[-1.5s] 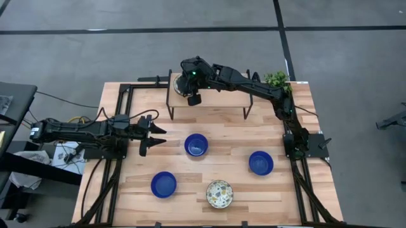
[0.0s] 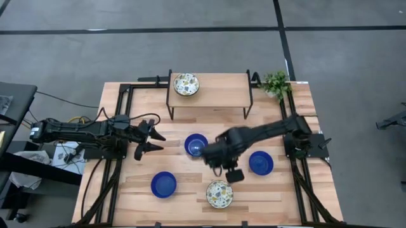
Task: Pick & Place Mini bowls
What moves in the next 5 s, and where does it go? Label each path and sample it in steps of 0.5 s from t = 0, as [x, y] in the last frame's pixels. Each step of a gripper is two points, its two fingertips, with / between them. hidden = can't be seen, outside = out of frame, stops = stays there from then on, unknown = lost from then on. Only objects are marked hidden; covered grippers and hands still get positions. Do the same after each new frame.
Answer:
patterned ceramic bowl: [219, 194] [219, 194] [219, 194] [219, 194] [219, 194] [219, 193] [217, 190] [216, 187] stops
robot's left gripper: [166, 141]/[164, 149] [166, 143]/[163, 150] [163, 149]/[160, 154] stops
robot's right gripper: [227, 167]/[226, 166] [229, 183]/[229, 182] [234, 199]/[234, 199] [231, 205]/[229, 201] [232, 209]/[228, 203] [229, 206]/[225, 200] [226, 202]/[224, 200] [223, 200]/[223, 199] [222, 200]/[221, 196] stops

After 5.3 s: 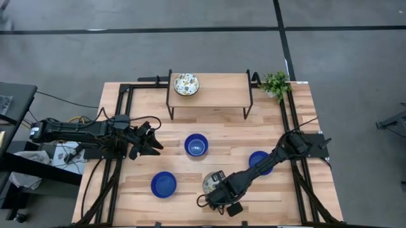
patterned ceramic bowl: [216, 185] [218, 181] [206, 149] [195, 117] [193, 83] [189, 71] [187, 76] [186, 80] [186, 82] stops
robot's left gripper: [164, 149]/[160, 154] [164, 149]/[160, 154] [164, 149]/[160, 154] [164, 148]/[161, 153] [166, 144]/[164, 150] [176, 140]/[173, 146] [177, 135]/[176, 140] stops
robot's right gripper: [223, 198]/[222, 194] [223, 192]/[223, 192] [217, 174]/[217, 174] [195, 125]/[195, 125] [192, 93]/[192, 93] [188, 84]/[188, 84] [189, 89]/[189, 89] [190, 92]/[190, 92] [191, 93]/[191, 93] [190, 93]/[189, 91] [191, 94]/[188, 88]

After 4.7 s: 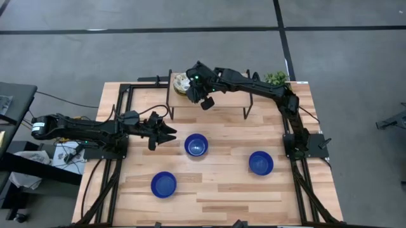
robot's right gripper: [191, 92]/[189, 89] [191, 94]/[187, 87] [190, 92]/[186, 83] [189, 89]/[185, 80] [191, 86]/[189, 76] [191, 87]/[189, 77] [197, 92]/[194, 82] [226, 117]/[223, 107] [235, 139]/[232, 129] [245, 152]/[243, 142] [256, 153]/[257, 144]

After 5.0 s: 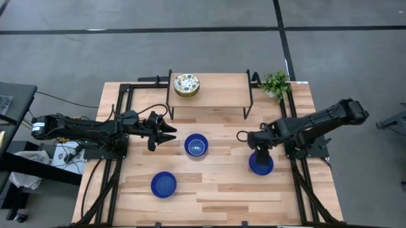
blue bowl: [261, 163] [261, 163] [261, 163] [261, 163] [260, 163] [257, 164] [246, 158] [239, 137] [235, 107] [229, 88] [228, 85]
robot's right gripper: [256, 153]/[257, 144] [261, 153]/[264, 145] [261, 155]/[264, 148] [259, 153]/[260, 150] [259, 156]/[260, 154] [258, 157]/[258, 157] [243, 152]/[243, 152] [239, 125]/[239, 125] [235, 96]/[235, 96] [231, 81]/[231, 81] [230, 80]/[230, 80]

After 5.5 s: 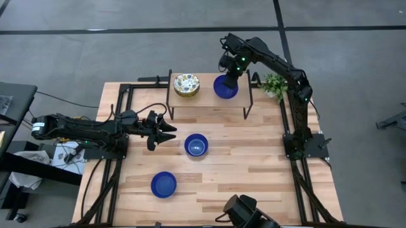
robot's right gripper: [227, 81]/[227, 81] [227, 83]/[227, 83] [227, 83]/[227, 83] [226, 83]/[227, 81] [227, 83]/[228, 80] [225, 73]/[226, 71] [223, 78]/[223, 75] [216, 110]/[215, 106] [217, 132]/[215, 129] [216, 137]/[215, 134] [214, 143]/[212, 141]

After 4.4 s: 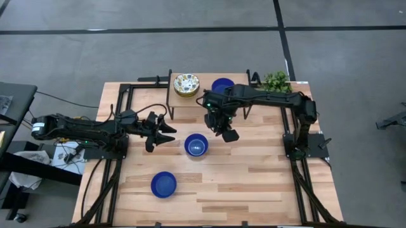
robot's left gripper: [177, 132]/[175, 139] [177, 129]/[175, 135] [174, 134]/[171, 141] [167, 136]/[164, 143] stops
robot's right gripper: [216, 136]/[214, 134] [215, 142]/[213, 140] [213, 144]/[211, 141] [206, 144]/[204, 141] [209, 150]/[207, 148] [206, 152]/[204, 149] [204, 152]/[202, 149] [204, 152]/[202, 150] [206, 155]/[204, 153] [205, 152]/[205, 152] [202, 149]/[202, 149]

